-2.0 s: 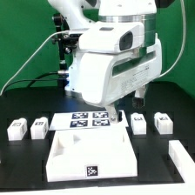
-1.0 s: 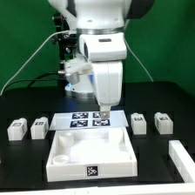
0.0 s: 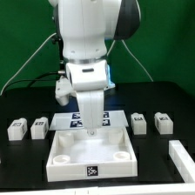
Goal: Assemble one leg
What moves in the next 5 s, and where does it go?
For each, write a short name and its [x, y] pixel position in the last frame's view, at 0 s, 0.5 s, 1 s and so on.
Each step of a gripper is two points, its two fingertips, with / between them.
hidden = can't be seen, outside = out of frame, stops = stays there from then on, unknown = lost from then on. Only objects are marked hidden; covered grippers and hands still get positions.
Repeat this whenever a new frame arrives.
white square tabletop: [92, 155] [92, 155] [94, 158] [94, 158] [110, 162] [132, 166] [137, 167] stops
robot gripper: [92, 136]/[92, 120] [94, 142]/[93, 127] [93, 140]/[93, 135] [93, 140]/[93, 135] [109, 143]/[108, 139] [132, 148]/[130, 144] [136, 151]/[134, 146] [134, 154]/[131, 142] [132, 153]/[128, 136] [132, 139]/[128, 123] [143, 125]/[164, 112]

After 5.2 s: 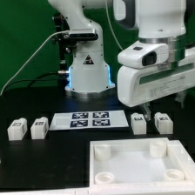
white table leg: [164, 123] [164, 123] [164, 123] [164, 123] [164, 123] [164, 123] [165, 123] [166, 123] [162, 103] [154, 86] [152, 85]
robot gripper: [148, 120]/[182, 108] [149, 118]/[186, 109] [158, 115]/[191, 108] [155, 119]/[186, 114] [152, 122]/[182, 118] [152, 124]/[179, 121] [155, 124]/[176, 121] [158, 125]/[174, 122] [154, 105]/[170, 101] [144, 84]/[163, 79] [140, 79]/[162, 75]

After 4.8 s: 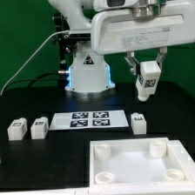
white table leg: [148, 80] [157, 94] [161, 104] [165, 123] [175, 141] [175, 147] [174, 149] [173, 151] [173, 152] [172, 154] [171, 154]
robot gripper: [138, 74]/[158, 70] [144, 87]/[167, 82] [147, 97]/[171, 91] [149, 117]/[176, 110] [158, 134]/[184, 128] [159, 139]/[185, 132] [158, 140]/[183, 134] [157, 142]/[183, 137] [157, 144]/[183, 140] [156, 146]/[185, 142] [152, 148]/[189, 144]

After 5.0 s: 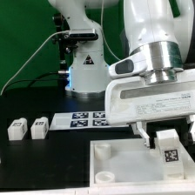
robot gripper: [152, 148]/[189, 144] [148, 149]/[193, 144] [148, 149]/[193, 143] [148, 143]/[193, 136] [149, 137]/[193, 129] [148, 133]/[192, 125] [143, 120]/[190, 111] [147, 127]/[189, 120] [153, 138]/[188, 134] [160, 144]/[184, 142] [160, 143]/[183, 144]

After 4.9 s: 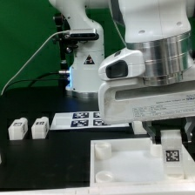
robot gripper: [159, 144]/[184, 143] [164, 139]/[179, 147] [162, 138]/[183, 151] [156, 141]/[193, 151] [149, 147]/[193, 146] [160, 145]/[191, 147] [166, 142]/[176, 152] [167, 140]/[174, 156] [162, 142]/[188, 154] [152, 148]/[193, 151] [158, 148]/[188, 150]

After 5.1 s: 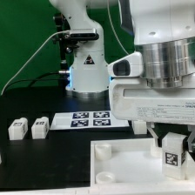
robot gripper: [160, 147]/[186, 151] [168, 145]/[176, 156] [162, 144]/[185, 157] [151, 149]/[193, 155] [152, 152]/[190, 153] [160, 151]/[183, 154] [162, 146]/[176, 157] [167, 145]/[174, 160] [157, 144]/[191, 159] [152, 147]/[193, 157] [154, 148]/[187, 156]

